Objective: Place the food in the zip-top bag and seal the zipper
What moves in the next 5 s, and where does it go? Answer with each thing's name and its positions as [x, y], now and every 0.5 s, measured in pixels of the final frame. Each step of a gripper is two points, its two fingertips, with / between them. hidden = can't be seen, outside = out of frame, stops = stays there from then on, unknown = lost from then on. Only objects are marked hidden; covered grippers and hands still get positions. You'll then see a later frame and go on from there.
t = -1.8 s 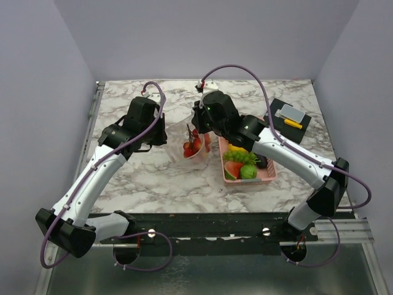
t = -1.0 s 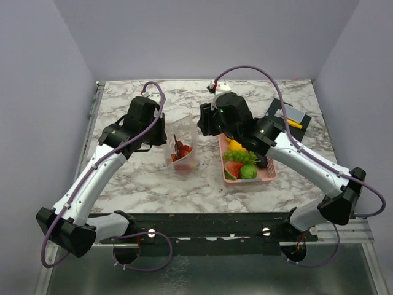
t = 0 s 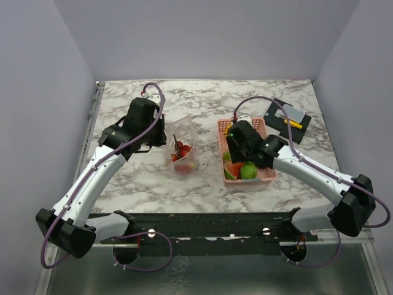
bunch of green grapes: [240, 157] [240, 157] [240, 157] [241, 157] [241, 150] [235, 137] [223, 121] [201, 112] [181, 117] [181, 135] [181, 147]
robot's right gripper: [234, 155]/[249, 152] [235, 154]/[250, 150] [232, 158]/[246, 153] [239, 157]/[240, 156] [242, 150]/[243, 150] [243, 134]/[244, 134] [225, 119]/[226, 119] [204, 109]/[205, 109] [184, 114]/[184, 114] [182, 132]/[183, 132] [183, 147]/[184, 147]

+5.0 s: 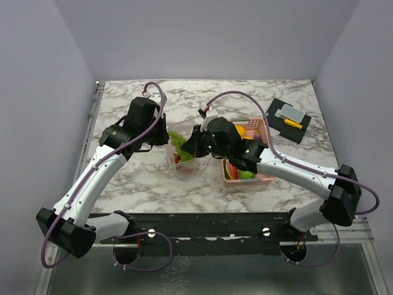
bunch of red berries: [184, 158] [185, 152] [186, 152] [186, 151] [186, 151] [187, 150] [187, 148] [187, 147] [187, 146] [187, 149] [187, 149]
bunch of green grapes: [181, 147] [181, 160] [181, 163] [182, 164] [182, 164] [185, 163] [188, 161] [189, 161] [190, 162] [187, 164] [185, 165]
robot's left gripper: [169, 137]/[169, 137] [169, 137]/[169, 137] [169, 137]/[169, 137] [170, 137]/[170, 137] [170, 137]/[170, 137] [163, 128]/[163, 128] [168, 156]/[168, 156] [165, 124]/[165, 124] [165, 142]/[165, 142] stops
robot's right gripper: [183, 147]/[184, 146] [182, 162]/[191, 159] [186, 143]/[199, 139] [197, 139]/[208, 136] [201, 150]/[201, 150] [198, 124]/[198, 124] [212, 145]/[212, 145] [209, 116]/[209, 116] [208, 132]/[208, 132] [208, 127]/[222, 124] [225, 140]/[245, 137]

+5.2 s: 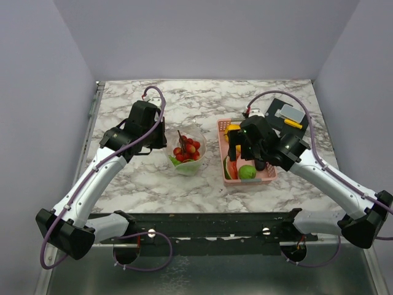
round green fruit: [247, 173] [247, 173] [247, 173] [247, 169] [242, 152] [228, 137] [201, 131] [187, 137] [186, 142] [187, 154] [187, 154]
robot's right gripper: [229, 152]/[251, 150] [235, 167]/[257, 165] [239, 171]/[260, 170] [243, 171]/[256, 171] [240, 152]/[254, 152] [226, 133]/[240, 131] [198, 131]/[210, 125] [182, 139]/[194, 131] [182, 143]/[195, 135] [179, 141]/[196, 131] [195, 125]/[216, 117]

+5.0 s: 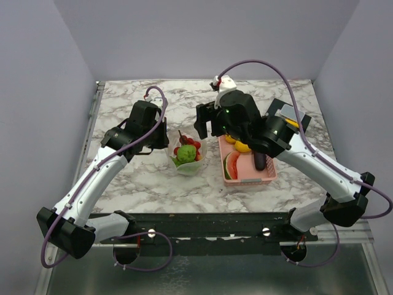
yellow lemon: [245, 144] [245, 144] [245, 144] [245, 144] [245, 144] [245, 144] [245, 145] [246, 145] [247, 137] [242, 125] [213, 125]
robot's right gripper: [195, 125]/[215, 117] [221, 141]/[242, 136] [236, 143]/[259, 142] [235, 139]/[256, 145] [239, 134]/[255, 147] [239, 136]/[252, 150] [242, 138]/[253, 152] [244, 139]/[253, 150] [245, 131]/[255, 141] [235, 122]/[247, 127] [207, 125]/[219, 121]

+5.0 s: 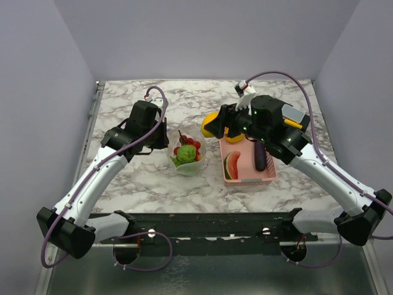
bunch of green grapes: [186, 165] [186, 165] [186, 165] [186, 165] [188, 165] [187, 165] [187, 165] [186, 165] [181, 164] [176, 165] [176, 165]
yellow lemon: [212, 125] [191, 135] [184, 142] [179, 144] [177, 142] [177, 141] [177, 141] [179, 139] [178, 141] [174, 146] [174, 146]
robot's left gripper: [168, 141]/[168, 141] [168, 141]/[168, 141] [168, 141]/[168, 141] [169, 142]/[169, 142] [169, 142]/[169, 142] [170, 142]/[170, 142] [170, 142]/[170, 142] [172, 147]/[172, 147] [170, 149]/[170, 149] stops
robot's right gripper: [207, 125]/[219, 121] [186, 138]/[197, 129] [178, 147]/[190, 140] [173, 142]/[186, 137] [169, 141]/[189, 136] [179, 130]/[198, 125] [213, 137]/[234, 133] [226, 146]/[248, 144] [236, 148]/[257, 148] [248, 163]/[268, 164] [251, 165]/[269, 167]

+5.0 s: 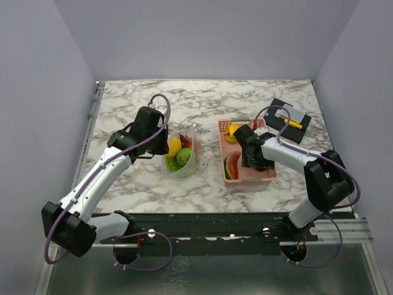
clear zip-top bag: [182, 153] [182, 153] [182, 153] [182, 153] [182, 152] [182, 152] [184, 152] [184, 158] [184, 162] stops
bunch of red berries: [187, 146] [187, 146] [187, 146] [187, 145] [187, 144] [187, 144] [188, 144] [184, 148] [184, 152] stops
bunch of green grapes: [176, 165] [176, 165] [176, 165] [176, 165] [178, 164] [178, 164] [180, 164] [177, 170] [176, 173] stops
round green fruit: [185, 157] [185, 157] [185, 157] [186, 157] [187, 157] [188, 157] [189, 157] [189, 162] stops
yellow lemon: [174, 146] [174, 146] [174, 146] [173, 147] [173, 147] [174, 147] [176, 147] [176, 152] [174, 157] stops
purple eggplant: [260, 152] [259, 151] hidden [246, 125] [225, 131] [212, 154] [204, 162] [200, 160] [200, 158] [193, 154] [193, 153]
robot's left gripper: [169, 149]/[169, 149] [168, 149]/[168, 149] [168, 148]/[168, 148] [168, 144]/[168, 144] [169, 142]/[169, 142] [169, 140]/[169, 140] [169, 141]/[169, 141] [174, 143]/[174, 143] [175, 150]/[175, 150] [177, 153]/[177, 153] [178, 153]/[178, 153]
robot's right gripper: [251, 165]/[269, 167] [257, 164]/[265, 165] [258, 159]/[267, 160] [247, 143]/[255, 144] [233, 155]/[239, 152] [222, 178]/[228, 174] [219, 179]/[226, 176] [213, 176]/[222, 174] [209, 173]/[218, 172] [199, 165]/[207, 165] [195, 158]/[212, 158]

